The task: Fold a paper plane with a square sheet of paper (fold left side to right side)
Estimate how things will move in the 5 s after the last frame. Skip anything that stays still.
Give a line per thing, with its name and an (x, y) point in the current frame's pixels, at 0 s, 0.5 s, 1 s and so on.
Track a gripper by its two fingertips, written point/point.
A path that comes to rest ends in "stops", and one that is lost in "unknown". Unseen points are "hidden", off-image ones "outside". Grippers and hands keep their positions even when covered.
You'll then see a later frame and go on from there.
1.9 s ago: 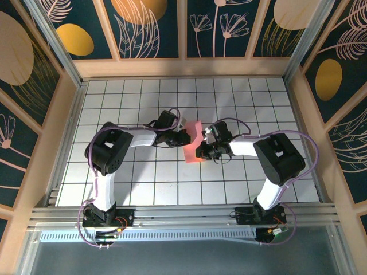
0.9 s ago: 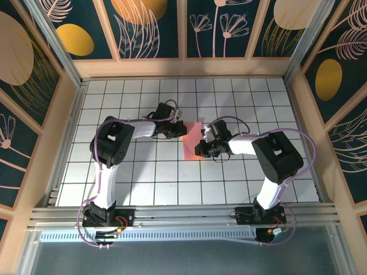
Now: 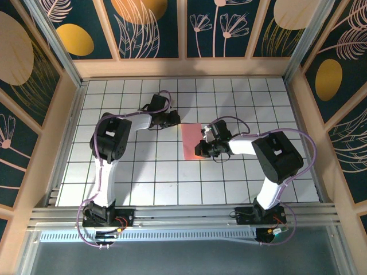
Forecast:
robot's left gripper: (179, 121)/(179, 121) (183, 128)/(183, 128) (188, 142)/(188, 142) (187, 144)/(187, 144) (187, 144)/(187, 144) (187, 144)/(187, 144) (187, 144)/(187, 144) (187, 144)/(187, 144) (186, 144)/(188, 144) (181, 141)/(187, 142) (201, 151)/(211, 158)
robot's right gripper: (196, 154)/(196, 154) (196, 154)/(196, 154) (196, 154)/(196, 154) (196, 153)/(198, 153) (207, 146)/(212, 148) (202, 154)/(206, 156) (200, 148)/(204, 150) (200, 139)/(202, 140) stops

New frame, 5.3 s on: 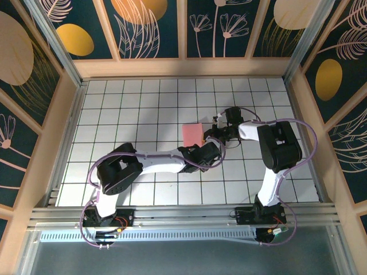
robot's left gripper: (198, 151)/(208, 159) (200, 153)/(203, 156) (202, 150)/(202, 150) (198, 151)/(198, 151) (198, 150)/(198, 150) (197, 150)/(197, 150) (193, 150)/(193, 150) (187, 148)/(187, 148) stops
robot's right gripper: (202, 140)/(202, 140) (202, 140)/(202, 140) (203, 132)/(204, 133) (214, 132)/(217, 133) (204, 156)/(204, 156) stops

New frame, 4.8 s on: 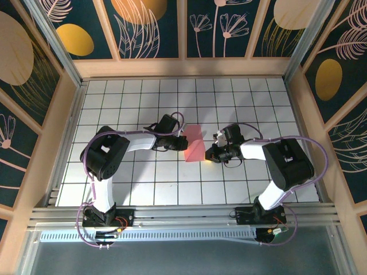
robot's left gripper: (186, 146)/(186, 146) (186, 147)/(186, 147) (186, 147)/(186, 147) (186, 147)/(186, 147) (186, 147)/(186, 147) (186, 147)/(186, 147) (186, 147)/(186, 147) (183, 143)/(186, 143) (184, 139)/(185, 139) (190, 155)/(191, 155) (190, 156)/(191, 156)
robot's right gripper: (205, 159)/(205, 159) (204, 158)/(204, 158) (202, 148)/(202, 148) (191, 147)/(191, 147) (192, 147)/(192, 147) stops

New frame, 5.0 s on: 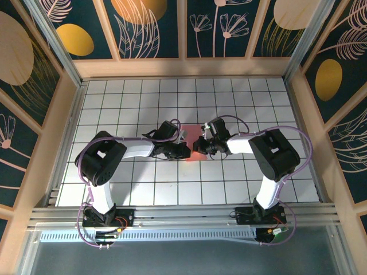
robot's right gripper: (193, 149)/(193, 149) (193, 149)/(193, 149) (193, 149)/(193, 149) (193, 149)/(193, 149) (192, 150)/(192, 150) (191, 152)/(191, 152) (194, 149)/(194, 149) (199, 144)/(199, 144) (204, 139)/(204, 139) (210, 132)/(210, 132) (199, 141)/(199, 141)

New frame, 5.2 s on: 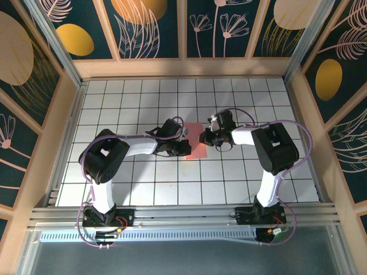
robot's left gripper: (190, 153)/(190, 153) (195, 149)/(195, 149) (193, 151)/(193, 151) (189, 156)/(189, 156) (195, 147)/(195, 147) (190, 143)/(190, 143) (187, 145)/(188, 145) stops
robot's right gripper: (199, 141)/(199, 141) (199, 141)/(199, 141) (200, 141)/(200, 141) (200, 142)/(200, 142) (203, 140)/(204, 140) (207, 136)/(207, 136) (201, 142)/(201, 142) (201, 140)/(201, 140) (202, 138)/(202, 138) (197, 144)/(197, 144) (199, 143)/(199, 143)

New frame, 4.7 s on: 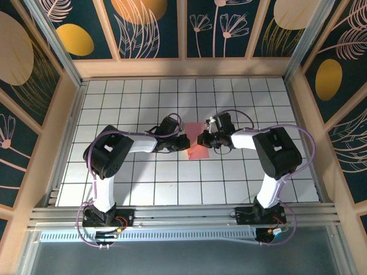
robot's left gripper: (189, 146)/(189, 146) (189, 144)/(190, 144) (194, 155)/(195, 155) (193, 157)/(194, 157) (193, 158)/(194, 158) (193, 158)/(194, 158) (195, 152)/(195, 152) (194, 155)/(194, 155) stops

